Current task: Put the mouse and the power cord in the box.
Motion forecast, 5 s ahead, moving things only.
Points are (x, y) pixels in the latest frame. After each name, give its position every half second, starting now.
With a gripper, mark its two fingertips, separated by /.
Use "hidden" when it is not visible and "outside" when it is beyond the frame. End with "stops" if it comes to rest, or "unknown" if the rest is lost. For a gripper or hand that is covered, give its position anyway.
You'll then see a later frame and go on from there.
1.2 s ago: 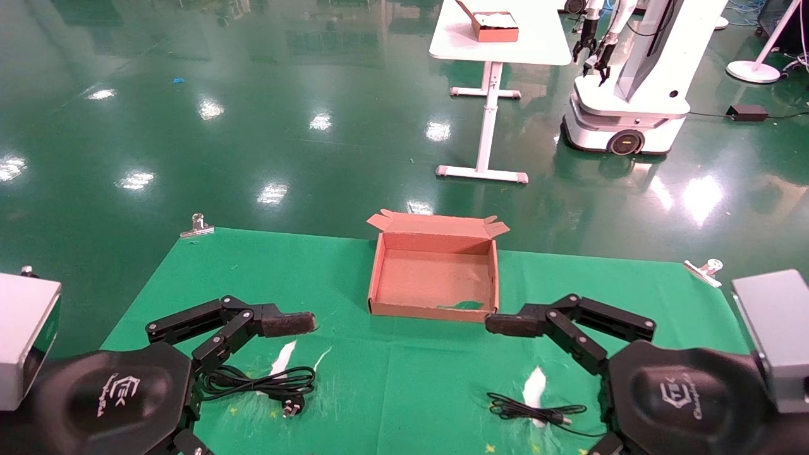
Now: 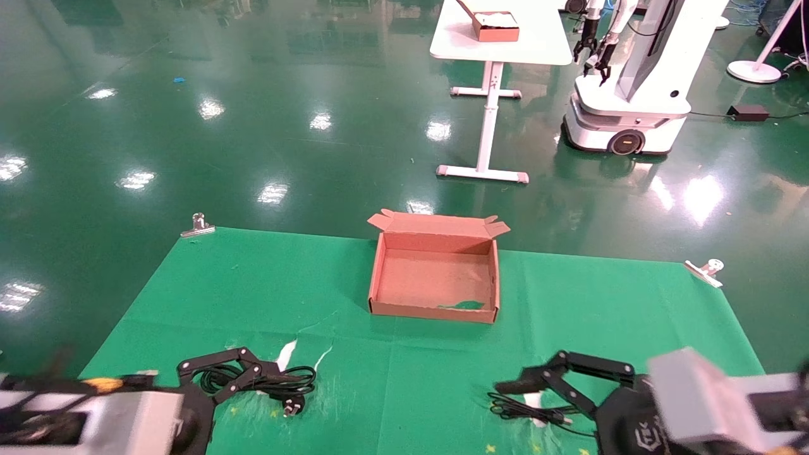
black wired mouse: (604, 413) (604, 413) (604, 413) (604, 413) (604, 413) (603, 412) (601, 410) (606, 393) (571, 338) (462, 259) (417, 234)
bundled black power cord: (258, 385) (258, 385) (258, 385) (258, 385) (258, 385) (258, 386) (259, 386) (267, 367) (284, 302) (307, 212) (339, 195)
robot's left gripper: outside/(299, 386) (265, 418)/(273, 361) (252, 410)/(259, 359) (250, 407)/(257, 357) (249, 405)/(257, 356) (252, 402)/(259, 359) (257, 393)/(261, 369) (264, 377)/(265, 369) (305, 274)/(304, 268) (333, 174)/(329, 168) (302, 208)/(299, 202)
robot's right gripper: outside/(517, 375) (567, 444)/(563, 380) (563, 431)/(555, 375) (561, 419)/(554, 366) (562, 418)/(556, 367) (558, 411)/(553, 373) (554, 401)/(552, 384) (554, 379)/(554, 374) (569, 255)/(569, 253) (479, 170)/(479, 167) (457, 230)/(457, 228)

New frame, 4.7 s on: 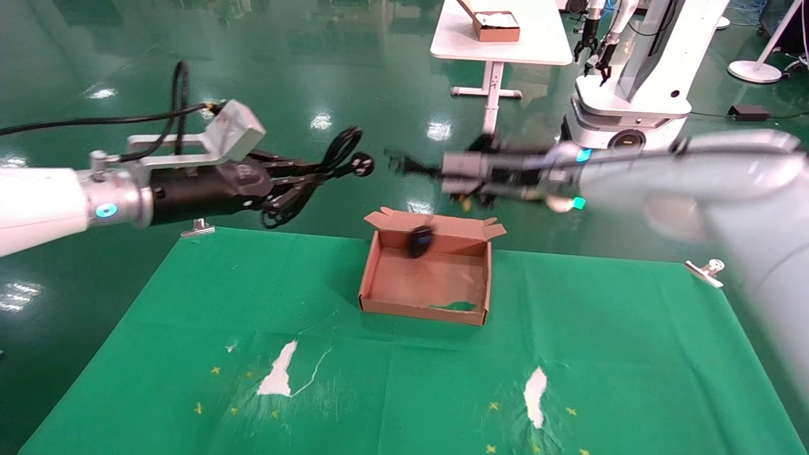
black wired mouse: (418, 227) (415, 239) (412, 250) (410, 262) stops
bundled black power cord: (316, 176) (355, 209) (394, 241) (432, 274) (426, 291) (421, 297) stops
robot's left gripper: (319, 186)/(316, 180) (311, 219)/(309, 213) (401, 236)/(399, 230) (426, 266)/(425, 260) (428, 272)/(426, 264) (430, 292)/(422, 271) (419, 311)/(400, 271) (387, 335)/(366, 276) (332, 403)/(322, 312) outside/(298, 350) outside/(303, 341)
robot's right gripper: (461, 184)/(461, 181) (457, 242)/(457, 240) (503, 210)/(505, 200) (548, 206)/(553, 171) (548, 217)/(557, 165) (530, 230)/(546, 171) (511, 255)/(531, 191) (498, 303)/(518, 230) (493, 398)/(503, 301) (493, 447)/(498, 333) (493, 439)/(499, 328)

